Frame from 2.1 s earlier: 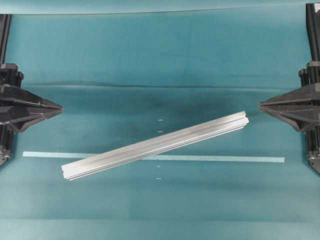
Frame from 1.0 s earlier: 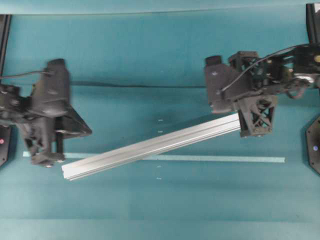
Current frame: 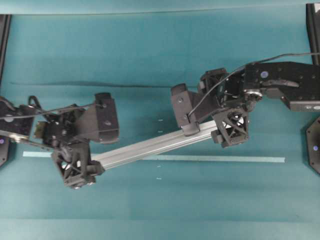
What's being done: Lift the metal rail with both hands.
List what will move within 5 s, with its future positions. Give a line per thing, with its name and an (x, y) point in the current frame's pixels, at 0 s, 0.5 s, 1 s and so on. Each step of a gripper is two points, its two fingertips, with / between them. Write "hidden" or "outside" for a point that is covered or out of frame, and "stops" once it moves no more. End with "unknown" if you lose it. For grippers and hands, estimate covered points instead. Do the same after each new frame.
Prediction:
silver metal rail: (155, 145) (155, 145) (155, 145) (155, 145) (155, 143) (156, 138) (152, 122) (145, 107) (142, 100) (148, 96) (158, 112)
robot's left gripper: (104, 137)/(108, 172) (108, 143)/(112, 176) (108, 146)/(111, 177) (110, 153)/(112, 169) (111, 155)/(112, 167) (110, 150)/(112, 162) (99, 135)/(101, 149) (89, 120)/(91, 136) (82, 110)/(86, 126) (84, 93)/(87, 109) (98, 107)/(100, 121)
robot's right gripper: (213, 139)/(201, 106) (211, 144)/(200, 113) (212, 149)/(200, 119) (210, 142)/(203, 123) (209, 140)/(204, 127) (213, 134)/(208, 120) (221, 118)/(216, 103) (221, 100)/(214, 82) (222, 98)/(218, 78) (227, 107)/(226, 88) (225, 127)/(224, 111)

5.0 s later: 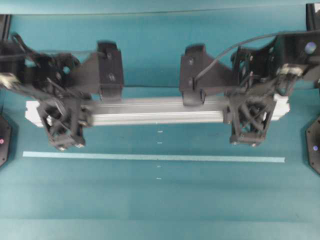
silver metal rail: (158, 110) (160, 126) (161, 136) (159, 141) (160, 144) (160, 145) (159, 146) (160, 146) (161, 146) stops
robot's left gripper: (97, 106)/(98, 120) (108, 119)/(108, 131) (110, 129)/(111, 141) (110, 134)/(111, 146) (112, 137)/(112, 148) (111, 138)/(111, 149) (112, 138)/(112, 149) (112, 138)/(113, 150) (116, 139)/(116, 150) (119, 134)/(120, 156) (118, 130)/(120, 159)
robot's right gripper: (225, 126)/(225, 109) (221, 142)/(221, 127) (215, 150)/(215, 136) (212, 155)/(211, 142) (213, 158)/(212, 144) (211, 158)/(210, 145) (211, 159)/(210, 146) (210, 159)/(209, 146) (210, 159)/(209, 146) (210, 168)/(208, 140) (208, 169)/(207, 139)

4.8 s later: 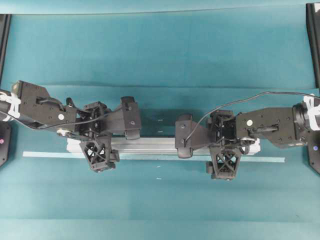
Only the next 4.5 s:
robot's left gripper: (118, 130)/(120, 160) (117, 125)/(119, 156) (112, 113)/(114, 147) (99, 105)/(100, 142) (86, 95)/(84, 134) (82, 93)/(79, 132) (81, 93)/(78, 133) (81, 93)/(78, 133) (81, 93)/(78, 132) (80, 96)/(78, 135)
robot's right gripper: (209, 170)/(207, 139) (202, 158)/(204, 127) (203, 141)/(206, 106) (218, 133)/(220, 95) (238, 125)/(239, 84) stops

